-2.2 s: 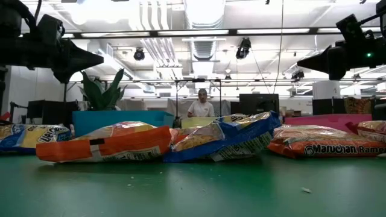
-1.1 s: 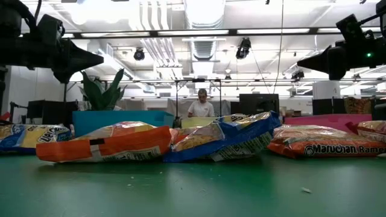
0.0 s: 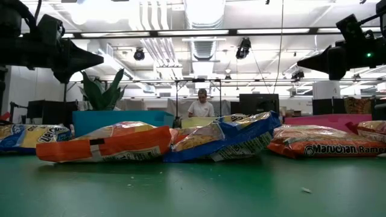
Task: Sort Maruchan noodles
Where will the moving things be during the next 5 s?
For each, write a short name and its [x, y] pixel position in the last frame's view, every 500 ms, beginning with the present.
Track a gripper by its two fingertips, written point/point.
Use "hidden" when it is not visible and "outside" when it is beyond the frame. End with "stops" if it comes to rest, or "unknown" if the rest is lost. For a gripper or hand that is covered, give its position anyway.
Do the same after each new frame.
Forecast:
robot's left gripper: [104, 61]/[104, 61] [104, 61]/[104, 61] [103, 46]/[103, 46] [102, 11]/[102, 11] [140, 28]/[140, 28] [183, 37]/[183, 37] [217, 79]/[217, 79] [209, 106]/[209, 106] [207, 114]/[208, 112] [205, 116]/[208, 112] [204, 138]/[206, 136]
robot's right gripper: [298, 71]/[298, 71] [298, 71]/[298, 71] [301, 72]/[301, 73] [302, 45]/[302, 46] [299, 25]/[299, 26] [294, 27]/[295, 27] [294, 29]/[295, 30] [295, 40]/[296, 41] [293, 44]/[294, 44] stops

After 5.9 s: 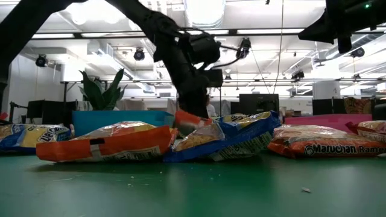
orange ramen packet: [194, 125] [212, 93] [208, 95] [204, 98] [200, 100] [197, 107] [195, 113] [195, 114] [194, 114] [194, 117] [194, 119]
robot's left gripper: [208, 130]/[208, 129] [216, 81]/[216, 81] [210, 73]/[210, 73] [197, 95]/[197, 95] [201, 90]/[201, 90] [199, 103]/[199, 103] [194, 102]/[194, 102] [200, 103]/[200, 103] [200, 101]/[201, 104] [203, 93]/[204, 98] [203, 75]/[204, 77]

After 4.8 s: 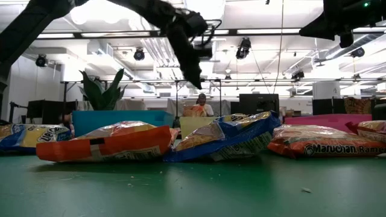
robot's left gripper: [200, 84]/[201, 88] [207, 65]/[206, 66] [215, 56]/[216, 57] [221, 80]/[223, 82] [225, 78]/[228, 80] [225, 78]/[228, 80] [226, 76]/[229, 78] [229, 80]/[232, 81] [232, 112]/[235, 115] [240, 130]/[242, 132] [230, 142]/[231, 143]
robot's right gripper: [294, 40]/[294, 41] [289, 37]/[290, 38] [275, 62]/[276, 63] [296, 87]/[297, 89] [339, 106]/[340, 107] [315, 125]/[317, 126] [262, 109]/[263, 111] [272, 102]/[273, 104] [258, 107]/[268, 115] [241, 96]/[253, 107] [253, 106]/[268, 118]

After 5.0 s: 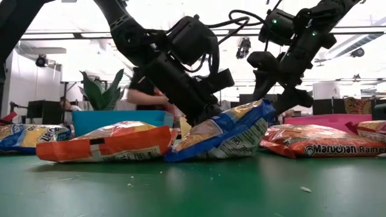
blue and yellow ramen packet: hidden hidden hidden hidden hidden hidden hidden [230, 119] [249, 86] [318, 96] [310, 108]
robot's left gripper: [230, 142]/[231, 143] [223, 138]/[223, 138] [235, 126]/[235, 126] [224, 139]/[224, 139] [222, 139]/[222, 139] [222, 139]/[222, 139] [222, 137]/[222, 137] [217, 115]/[217, 115] [200, 45]/[200, 45] [196, 41]/[196, 41] [196, 41]/[196, 41]
robot's right gripper: [253, 106]/[268, 118] [252, 95]/[269, 113] [261, 82]/[277, 101] [261, 97]/[279, 113] [249, 113]/[268, 125] [226, 131]/[241, 143] [223, 129]/[234, 139] [225, 115]/[226, 117] [254, 80]/[256, 81] [317, 88]/[319, 87] [304, 100]/[306, 99]

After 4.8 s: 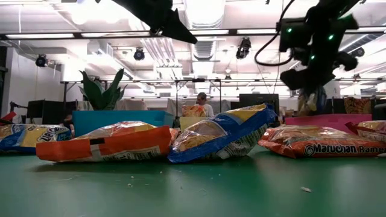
blue and yellow ramen packet: [312, 102] [308, 116] [306, 120] [307, 114] [321, 117] [330, 121] stops
robot's left gripper: [196, 41]/[196, 41] [196, 41]/[196, 41] [196, 40]/[196, 40] [196, 40]/[196, 40] [198, 36]/[198, 36] [201, 27]/[201, 27] outside outside outside [195, 4]/[195, 4] [172, 32]/[172, 32]
robot's right gripper: [308, 93]/[310, 92] [304, 110]/[306, 109] [301, 118]/[308, 113] [295, 103]/[303, 99] [283, 78]/[292, 78] [264, 77]/[272, 78] [250, 64]/[257, 67] [247, 61]/[254, 65] [245, 66]/[252, 69] [240, 59]/[245, 62] [244, 52]/[247, 62]

